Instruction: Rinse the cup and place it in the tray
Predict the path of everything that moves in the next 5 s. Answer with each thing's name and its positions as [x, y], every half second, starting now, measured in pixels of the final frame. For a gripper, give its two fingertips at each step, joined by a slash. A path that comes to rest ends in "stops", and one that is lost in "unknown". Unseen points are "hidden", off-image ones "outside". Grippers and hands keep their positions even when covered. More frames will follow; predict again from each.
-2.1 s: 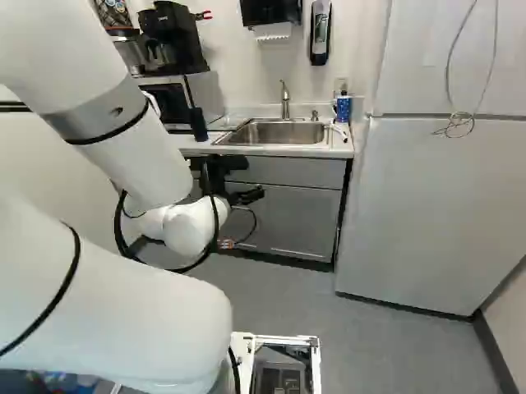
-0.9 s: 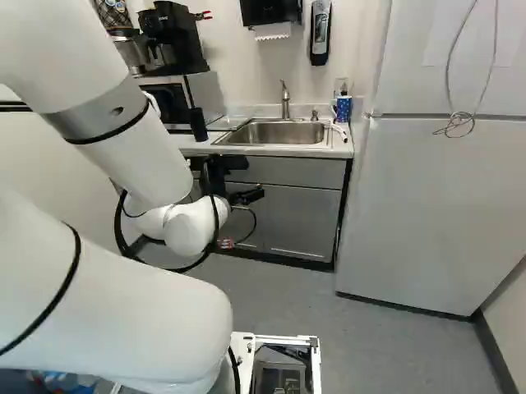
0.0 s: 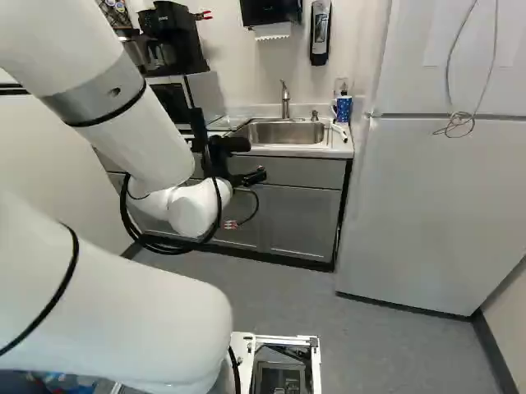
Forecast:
black two-finger gripper: [214, 165]/[263, 168] [215, 155]/[265, 158] [216, 147]/[266, 150] [217, 138]/[268, 141] [218, 128]/[270, 132] [220, 119]/[272, 122] [222, 110]/[273, 113] [223, 104]/[275, 108] [225, 100]/[277, 103] [226, 94]/[279, 97] [228, 86]/[281, 89]

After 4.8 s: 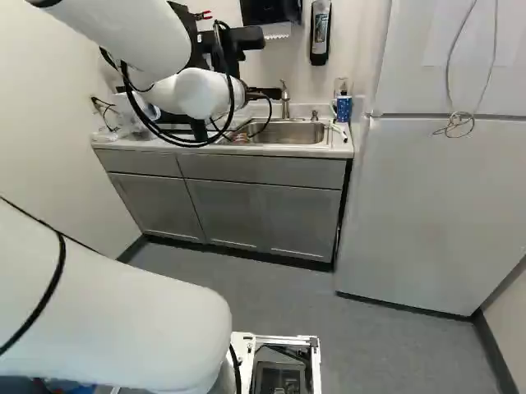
black two-finger gripper: [228, 89]/[280, 92] [228, 81]/[281, 84] [230, 71]/[283, 74] [233, 62]/[285, 63] [234, 57]/[288, 59] stops

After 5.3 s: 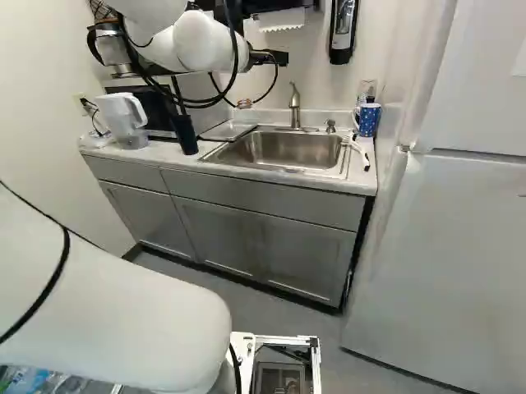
black two-finger gripper: [234, 57]/[288, 59] [234, 57]/[288, 59] [234, 57]/[288, 59] [235, 57]/[288, 59] [238, 58]/[289, 59] [244, 63]/[290, 63] [247, 71]/[291, 70] [250, 79]/[291, 77] [253, 85]/[292, 83] [254, 89]/[292, 86] [255, 92]/[292, 89]

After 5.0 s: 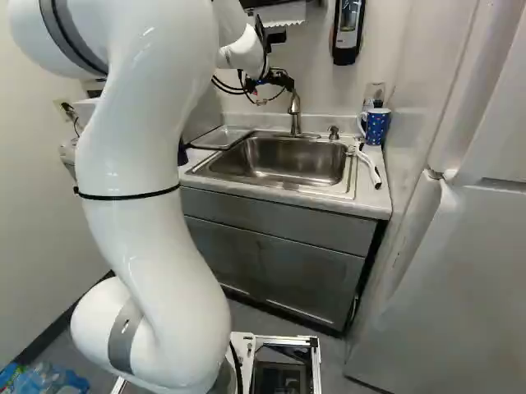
black two-finger gripper: [255, 92]/[292, 89] [255, 92]/[292, 89] [256, 89]/[292, 86] [256, 87]/[293, 84] [258, 86]/[295, 83] [255, 86]/[292, 82] [249, 86]/[286, 83] [244, 86]/[281, 84] [240, 93]/[278, 92] [235, 103]/[276, 103] [229, 114]/[274, 113]

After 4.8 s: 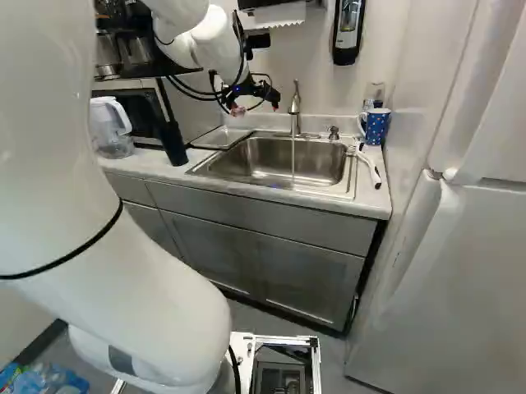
black two-finger gripper: [231, 111]/[275, 110] [226, 118]/[274, 117] [226, 118]/[274, 117] [226, 118]/[273, 117] [225, 118]/[272, 118] [221, 118]/[268, 118] [209, 119]/[257, 118] [197, 120]/[244, 118] [183, 121]/[230, 118] [170, 122]/[216, 119] [156, 123]/[202, 119]

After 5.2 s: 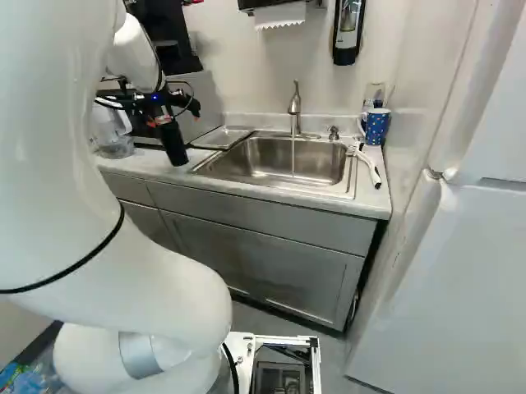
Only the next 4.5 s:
black two-finger gripper: [150, 124]/[196, 119] [141, 126]/[187, 120] [138, 129]/[185, 123] [139, 134]/[185, 127] [139, 137]/[186, 130] [142, 139]/[187, 131] [145, 140]/[189, 133] [147, 140]/[191, 133] [150, 140]/[191, 134] [152, 140]/[192, 134]

